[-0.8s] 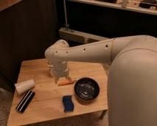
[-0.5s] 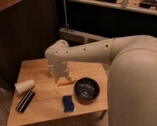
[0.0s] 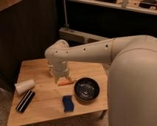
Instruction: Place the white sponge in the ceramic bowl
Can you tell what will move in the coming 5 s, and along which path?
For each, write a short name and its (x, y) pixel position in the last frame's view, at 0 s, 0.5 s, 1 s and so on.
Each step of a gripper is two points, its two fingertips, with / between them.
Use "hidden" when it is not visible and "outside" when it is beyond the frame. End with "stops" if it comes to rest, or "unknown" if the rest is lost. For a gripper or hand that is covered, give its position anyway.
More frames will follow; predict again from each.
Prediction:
robot's right gripper: (55, 82)/(71, 80) (55, 82)/(71, 80) (55, 82)/(71, 80) (55, 82)/(71, 80) (55, 85)/(71, 83) (56, 89)/(71, 87) (57, 91)/(71, 88) (57, 93)/(71, 90) (57, 95)/(72, 92) (58, 97)/(72, 94) (57, 100)/(71, 97)

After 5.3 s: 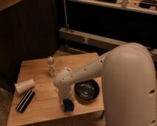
blue sponge: (68, 104) (68, 104) (68, 104) (68, 104) (67, 102) (67, 99) (70, 95) (76, 93) (82, 90) (85, 88) (85, 87)
robot's right gripper: (58, 101)/(72, 99) (59, 104)/(73, 101) (60, 105)/(74, 102) (62, 104)/(73, 102) (65, 103)/(68, 102) (65, 97)/(68, 97) (67, 92)/(70, 92) (74, 90)/(77, 90) (82, 87)/(85, 88) (82, 83)/(89, 85) (78, 79)/(93, 83)

